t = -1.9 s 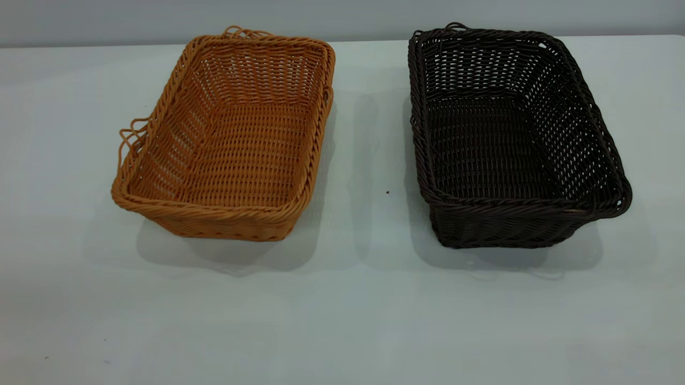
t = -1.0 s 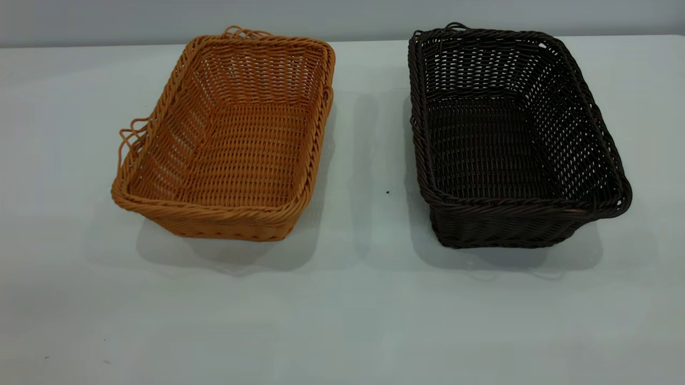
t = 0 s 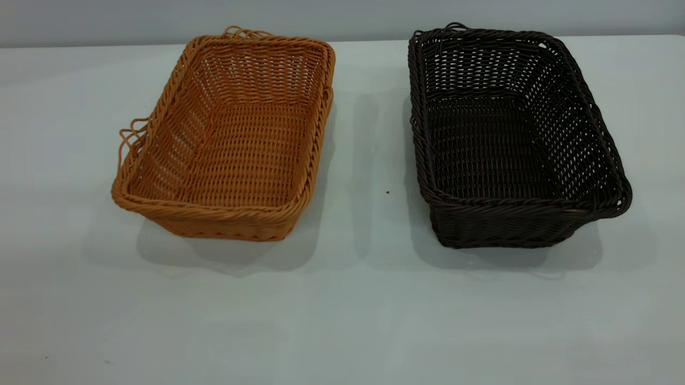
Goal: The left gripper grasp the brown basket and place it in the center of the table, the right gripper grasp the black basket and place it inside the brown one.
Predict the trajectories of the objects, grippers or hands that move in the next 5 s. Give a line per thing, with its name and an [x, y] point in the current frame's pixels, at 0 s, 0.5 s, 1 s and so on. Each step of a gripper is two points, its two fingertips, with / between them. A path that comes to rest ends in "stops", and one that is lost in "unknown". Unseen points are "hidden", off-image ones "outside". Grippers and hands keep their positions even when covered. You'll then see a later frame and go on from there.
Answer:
brown wicker basket: [230, 137] [230, 137] [230, 137] [230, 137] [230, 137] [230, 137] [230, 137] [233, 139] [256, 154] [288, 175] [305, 181]
black wicker basket: [512, 137] [512, 137] [512, 137] [512, 137] [512, 137] [511, 136] [511, 136] [517, 129] [514, 55] [512, 11] [512, 4]
robot's left gripper: outside outside outside outside outside/[18, 3] [83, 65]/[127, 62] [154, 140]/[191, 140] [174, 153]/[185, 153] [195, 145]/[200, 147] [283, 132]/[283, 139] [294, 134]/[294, 141]
robot's right gripper: outside outside [465, 201]/[522, 242] [434, 183]/[463, 237] [480, 199]/[500, 247] [478, 190]/[494, 236] [477, 192]/[494, 236] [483, 211]/[489, 227] [526, 93]/[535, 109] [555, 26]/[568, 40] [554, 16]/[567, 30]

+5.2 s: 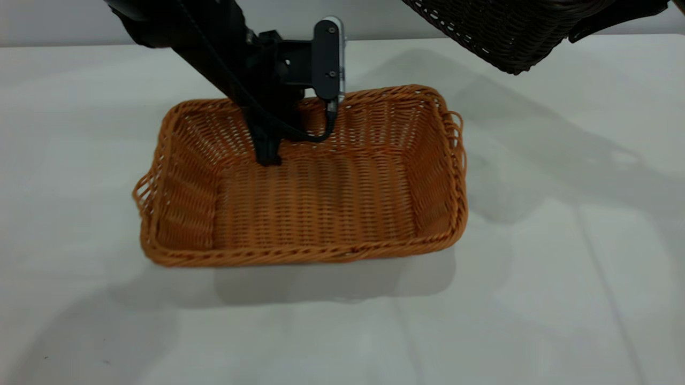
brown wicker basket: [307, 178] [318, 168] [328, 158] [340, 153] [354, 154] [367, 156] [375, 155] [374, 152] [374, 152] [372, 151] [364, 148]
black wicker basket: [512, 4] [525, 3] [538, 2] [546, 1] [546, 1] [546, 1] [546, 1] hidden hidden [370, 45] [362, 69]
robot's left gripper: [301, 122]/[301, 136] [324, 85]/[324, 119] [332, 75]/[334, 110] [330, 72]/[338, 107] [336, 25]/[345, 62] [337, 95]/[341, 123] [343, 58]/[352, 86] outside/[346, 24] outside outside outside
robot's right gripper: [553, 17]/[566, 31] outside outside outside outside outside outside outside outside [484, 56]/[496, 54] [491, 88]/[501, 84]

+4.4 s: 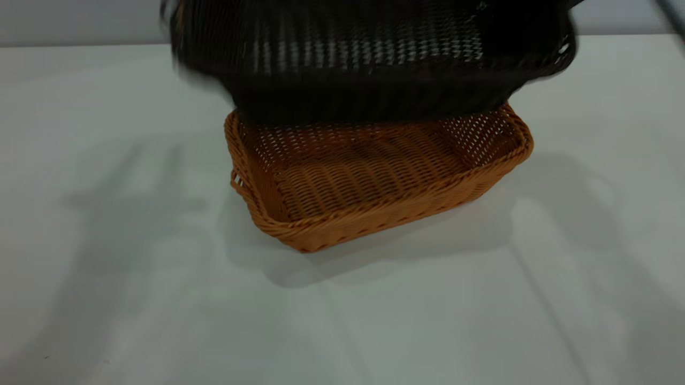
brown wicker basket: [374, 152] [366, 149] [358, 146] [353, 143] [357, 140] stops
black wicker basket: [371, 41] [363, 64] [355, 88] [350, 107] [355, 108] stops
robot's right gripper: [497, 39]/[510, 39] [488, 72]/[499, 68] [468, 129]/[480, 127] [461, 131]/[476, 131] [454, 72]/[497, 72] outside outside stops

